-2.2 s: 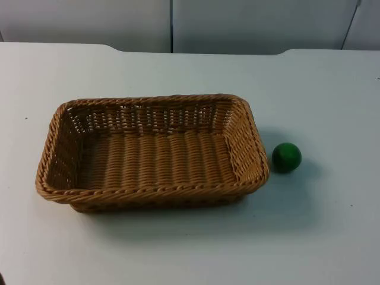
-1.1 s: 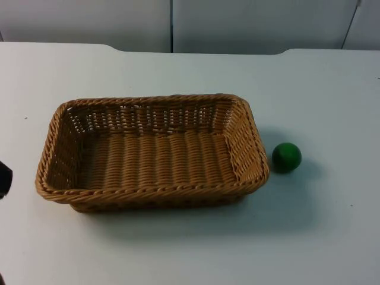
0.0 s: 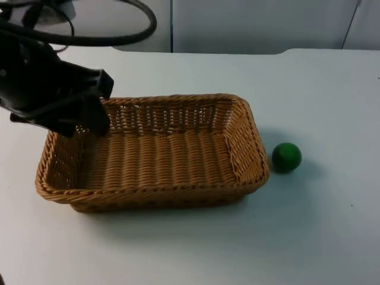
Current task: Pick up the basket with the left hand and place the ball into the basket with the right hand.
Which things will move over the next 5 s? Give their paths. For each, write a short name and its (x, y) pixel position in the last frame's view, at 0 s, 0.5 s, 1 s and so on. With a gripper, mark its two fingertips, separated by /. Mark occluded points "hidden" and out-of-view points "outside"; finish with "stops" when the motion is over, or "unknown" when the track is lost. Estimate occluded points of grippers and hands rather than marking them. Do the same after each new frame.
brown wicker basket: (152, 152) (152, 152) (152, 152) (152, 152) (169, 154) (170, 99) (148, 109) (137, 111) (140, 105) stops
robot's left gripper: (77, 134)/(106, 133) (54, 135)/(84, 139) (45, 122)/(74, 128) (51, 169)/(76, 172) (80, 173)/(89, 171) (79, 117)/(87, 113) (36, 158)/(44, 154) (43, 142)/(52, 137) (47, 142)/(55, 136) stops

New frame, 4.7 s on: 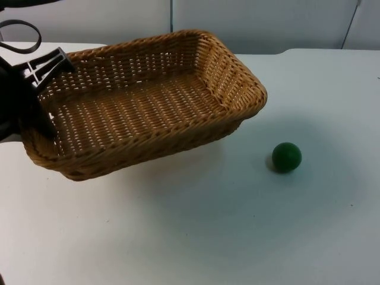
robot's right gripper: outside outside outside outside (377, 96)/outside (294, 112)/(325, 98) (286, 130)/(316, 116) (284, 141)/(313, 128) (282, 137)/(311, 124) (285, 132)/(315, 121) (284, 151)/(314, 141)

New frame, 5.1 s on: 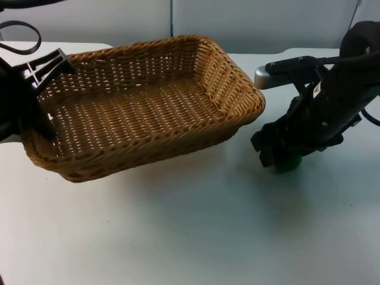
brown wicker basket: (139, 107) (138, 100) (138, 102) (138, 103) (137, 102) (137, 102) (137, 102) (137, 102) (137, 102) (138, 111) (142, 133)
green ball: (287, 157) (286, 122) (289, 47) (237, 38) (150, 81) (150, 85) (151, 90) (177, 112) (190, 114) (189, 127) (191, 159)
robot's left gripper: (46, 141)/(54, 135) (46, 142)/(54, 136) (45, 140)/(53, 135) (45, 139)/(52, 134) (45, 138)/(52, 133) (45, 137)/(52, 132) (45, 137)/(52, 132) (45, 137)/(52, 132) (45, 137)/(52, 132) (45, 136)/(52, 131) (48, 152)/(56, 149)
robot's right gripper: (284, 150)/(314, 141) (290, 136)/(312, 129) (309, 3)/outside (196, 18)/(216, 17) (147, 66)/(168, 59) (150, 76)/(170, 67) (146, 63)/(173, 54) outside outside outside outside

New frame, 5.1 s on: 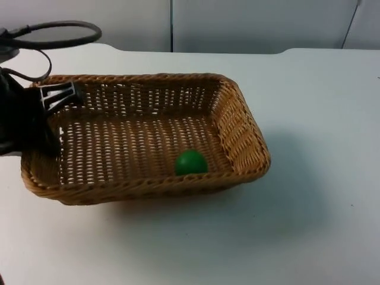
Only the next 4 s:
brown wicker basket: (142, 138) (153, 169) (159, 179) stops
green ball: (191, 166) (199, 202) (201, 211) stops
robot's left gripper: (50, 156)/(59, 153) (63, 179)/(71, 177) (57, 169)/(93, 152) (50, 137)/(88, 124) (2, 108)/(3, 108) outside outside outside outside

